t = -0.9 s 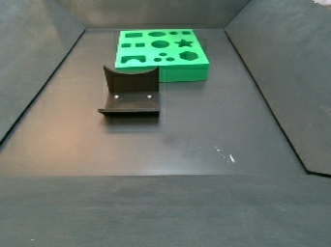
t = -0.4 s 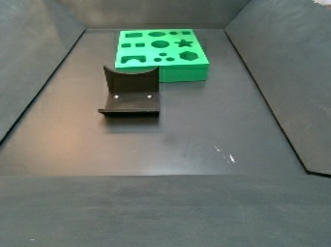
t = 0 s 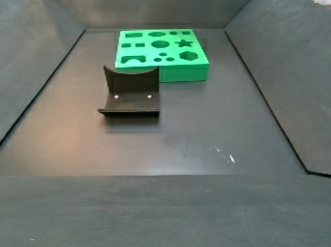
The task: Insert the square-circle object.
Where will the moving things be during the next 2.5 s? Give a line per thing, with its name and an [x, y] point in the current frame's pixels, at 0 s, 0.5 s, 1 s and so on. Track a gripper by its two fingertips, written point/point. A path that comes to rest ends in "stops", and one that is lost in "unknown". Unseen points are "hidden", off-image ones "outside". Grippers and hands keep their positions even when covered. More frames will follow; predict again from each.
red square-circle object: hidden [179, 3] [182, 5] [183, 9] [180, 14] [179, 14]
robot gripper: outside outside outside [183, 3]/[183, 0] [178, 11]/[178, 7] [178, 12]/[178, 8]

